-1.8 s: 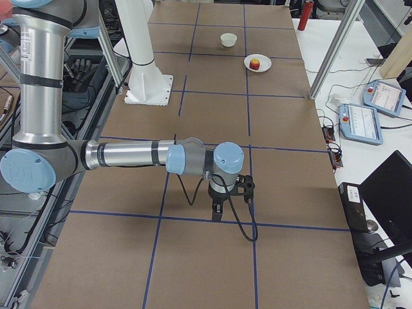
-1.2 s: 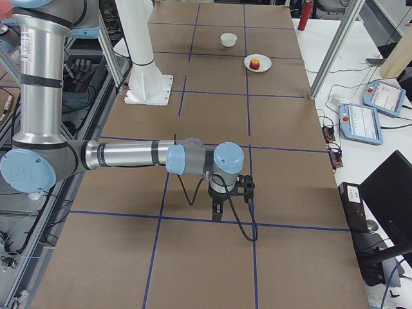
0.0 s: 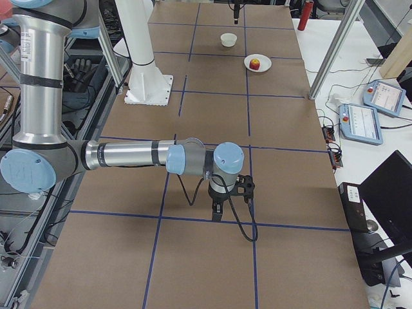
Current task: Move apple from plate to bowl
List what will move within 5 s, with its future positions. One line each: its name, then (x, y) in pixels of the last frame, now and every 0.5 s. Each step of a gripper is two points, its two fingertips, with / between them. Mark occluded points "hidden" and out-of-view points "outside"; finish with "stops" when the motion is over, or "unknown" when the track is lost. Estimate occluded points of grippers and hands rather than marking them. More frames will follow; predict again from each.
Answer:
red-yellow apple: (255, 64) (255, 64) (255, 64) (255, 64) (255, 64) (256, 62) (258, 57) (251, 46) (244, 40) (236, 37) (229, 34)
right gripper: (236, 24)/(236, 23) (246, 40)/(247, 37) (252, 52)/(253, 48) (253, 58)/(254, 54) (255, 64)/(255, 60) (257, 66)/(257, 61) (259, 60)/(259, 56) (252, 49)/(252, 44) (244, 43)/(244, 38) (236, 39)/(236, 35) (228, 36)/(229, 32)

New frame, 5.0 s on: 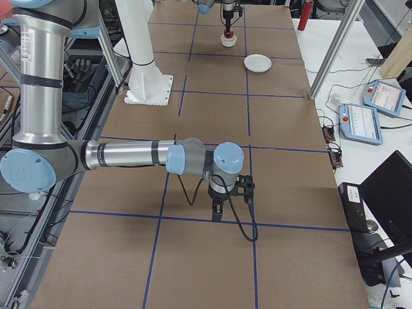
right gripper: (228, 36)/(229, 32) (228, 37)/(229, 33) (228, 38)/(229, 33) (228, 38)/(229, 34) (231, 30)/(231, 25) (234, 20)/(233, 15) outside outside outside outside outside

